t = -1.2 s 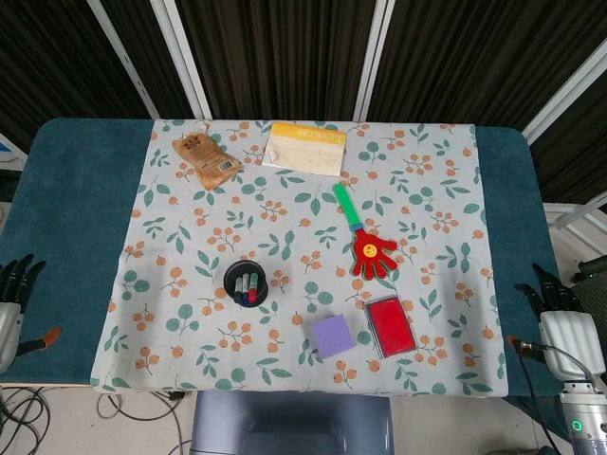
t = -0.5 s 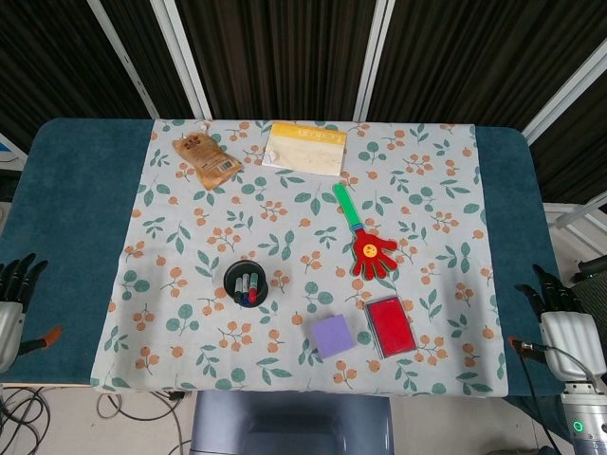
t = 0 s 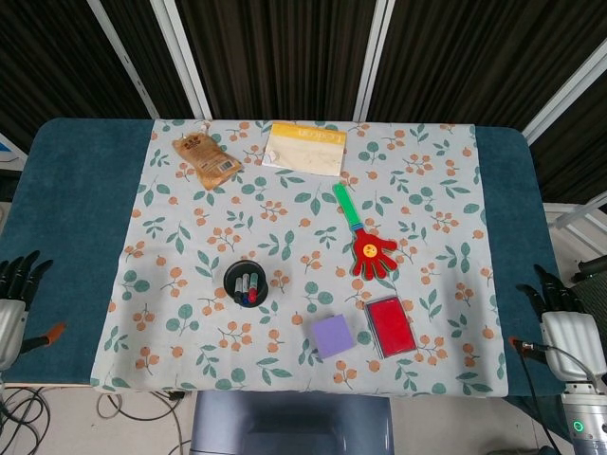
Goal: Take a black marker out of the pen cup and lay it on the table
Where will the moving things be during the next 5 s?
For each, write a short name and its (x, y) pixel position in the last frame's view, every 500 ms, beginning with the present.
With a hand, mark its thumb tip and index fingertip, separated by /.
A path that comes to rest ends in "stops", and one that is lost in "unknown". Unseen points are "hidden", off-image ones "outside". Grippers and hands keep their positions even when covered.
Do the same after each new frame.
black-capped white marker: (238, 290) (238, 290) (238, 290) (238, 290) (238, 290) (238, 290) (238, 290) (238, 290) (238, 289) (234, 285) (214, 277)
left robot hand: (65, 323)/(52, 260) (113, 299)/(118, 246) (177, 303)/(189, 263) (230, 310)/(243, 281) (232, 300)/(239, 280) (233, 300)/(239, 284) (234, 301)/(239, 287) (235, 301)/(239, 289) (235, 300)/(240, 290) (230, 295)/(235, 286) (208, 288)/(211, 281)

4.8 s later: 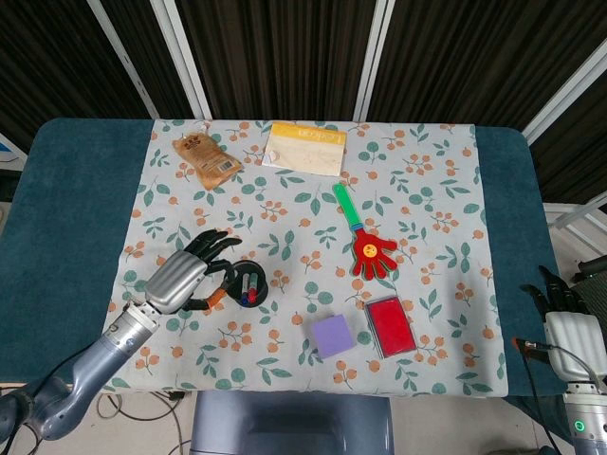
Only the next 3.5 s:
black-capped white marker: (228, 280) (194, 278) (170, 287) (189, 269) (206, 241) (213, 244) (209, 273) (199, 277)
left robot hand: (224, 290)/(228, 282) (185, 287)/(189, 281) (164, 289)/(168, 284) (181, 268)/(186, 264) (199, 242)/(203, 236) (207, 243)/(216, 224) (185, 257)/(197, 210) (162, 255)/(173, 206)

